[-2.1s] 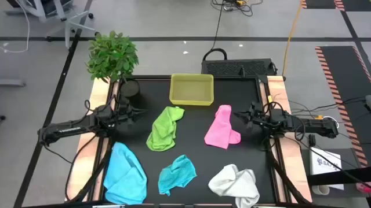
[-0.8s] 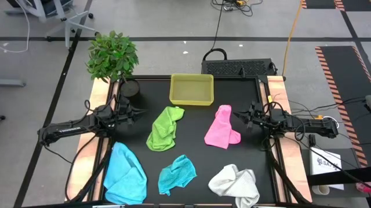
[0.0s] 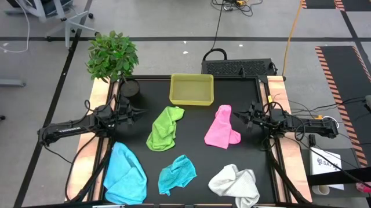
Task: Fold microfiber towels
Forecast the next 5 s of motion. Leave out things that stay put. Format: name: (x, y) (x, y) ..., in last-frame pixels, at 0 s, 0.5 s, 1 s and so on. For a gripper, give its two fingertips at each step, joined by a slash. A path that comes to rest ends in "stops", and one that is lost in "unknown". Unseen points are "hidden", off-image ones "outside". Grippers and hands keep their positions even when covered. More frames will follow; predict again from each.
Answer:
left gripper: (147, 111)/(147, 110) (147, 111)/(147, 110) (146, 111)/(146, 109) (145, 109)/(145, 107) (143, 103)/(143, 102) (142, 102)/(141, 100) (145, 104)/(145, 102) (151, 104)/(150, 102) (162, 107)/(161, 102) (165, 118)/(165, 110) (165, 125)/(166, 117)
right gripper: (234, 114)/(234, 113) (234, 113)/(234, 112) (235, 109)/(235, 108) (237, 105)/(238, 104) (237, 105)/(238, 104) (237, 106)/(237, 105) (237, 106)/(237, 105) (237, 105)/(238, 103) (236, 103)/(237, 99) (226, 104)/(227, 98) (222, 105)/(224, 98)

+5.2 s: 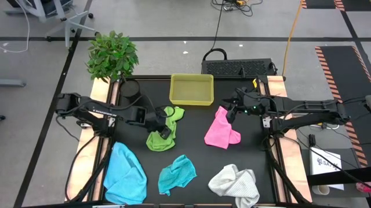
green microfiber towel: (164, 129) (164, 129) (164, 129) (164, 129) (164, 129) (164, 129) (164, 129) (164, 129) (165, 126) (167, 115) (162, 112)
left gripper: (165, 128)/(167, 120) (166, 128)/(168, 120) (166, 129)/(168, 121) (162, 135)/(165, 126) (159, 136)/(162, 128) (156, 134)/(160, 127) (155, 131)/(157, 127) (159, 127)/(160, 125) (165, 114)/(165, 112) (161, 93)/(160, 92) (159, 92)/(158, 90)
right gripper: (220, 106)/(222, 99) (220, 106)/(222, 99) (220, 106)/(223, 99) (221, 107)/(224, 100) (221, 107)/(224, 100) (221, 107)/(224, 101) (221, 107)/(224, 101) (221, 107)/(223, 101) (219, 109)/(221, 104) (215, 117)/(217, 112) (219, 126)/(220, 123)

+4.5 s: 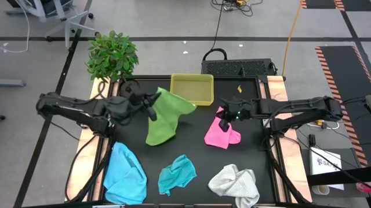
green microfiber towel: (167, 115) (162, 112) (160, 111) (164, 116) (166, 119) stops
pink microfiber towel: (222, 129) (226, 131) (235, 132) (245, 134) stops
left gripper: (161, 94)/(160, 92) (159, 92)/(158, 90) (160, 93)/(159, 92) (163, 99)/(162, 98) (163, 103)/(163, 102) stops
right gripper: (215, 116)/(217, 112) (218, 126)/(219, 122) (224, 133)/(224, 130) (218, 129)/(219, 126) (202, 122)/(203, 118) (198, 125)/(199, 122) (195, 127)/(195, 124) (191, 122)/(192, 118) (187, 118)/(188, 111) (180, 119)/(182, 113) (178, 118)/(179, 115)

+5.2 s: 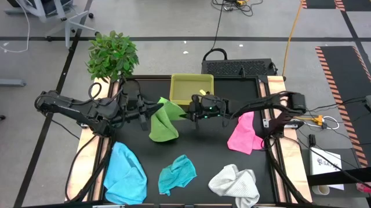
green microfiber towel: (165, 120) (178, 114) (190, 108) (191, 115) (189, 111) (190, 103) (190, 110) (190, 125) (191, 136) (189, 138) (186, 138)
left gripper: (164, 105)/(163, 103) (170, 100)/(170, 99) (176, 95)/(176, 94) (172, 96)/(171, 95) (170, 92)/(170, 91) (170, 88)/(169, 87) (170, 100)/(170, 98) (169, 113)/(168, 111) (172, 128)/(171, 126) (170, 138)/(170, 136) (164, 139)/(164, 137)
right gripper: (179, 116)/(180, 115) (196, 112)/(197, 110) (213, 107)/(213, 106) (216, 104)/(216, 102) (214, 99)/(215, 97) (216, 94)/(216, 93) (214, 109)/(214, 108) (213, 126)/(214, 124) (212, 138)/(213, 136) (212, 143)/(212, 141) (207, 139)/(208, 138)

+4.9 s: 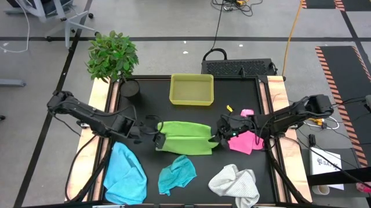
left gripper: (164, 140)/(164, 138) (165, 134)/(165, 132) (165, 126)/(165, 125) (166, 124)/(166, 119) (164, 130)/(165, 123) (163, 131)/(164, 125) (162, 129)/(163, 126) (165, 128)/(166, 125) (167, 127)/(168, 123) (166, 125)/(168, 118) (164, 124)/(166, 117)
right gripper: (208, 141)/(208, 140) (205, 131)/(206, 130) (207, 129)/(207, 126) (209, 124)/(210, 118) (208, 131)/(210, 127) (205, 133)/(206, 131) (203, 133)/(204, 131) (205, 129)/(206, 127) (208, 126)/(209, 123) (210, 124)/(211, 120) (209, 120)/(211, 115)

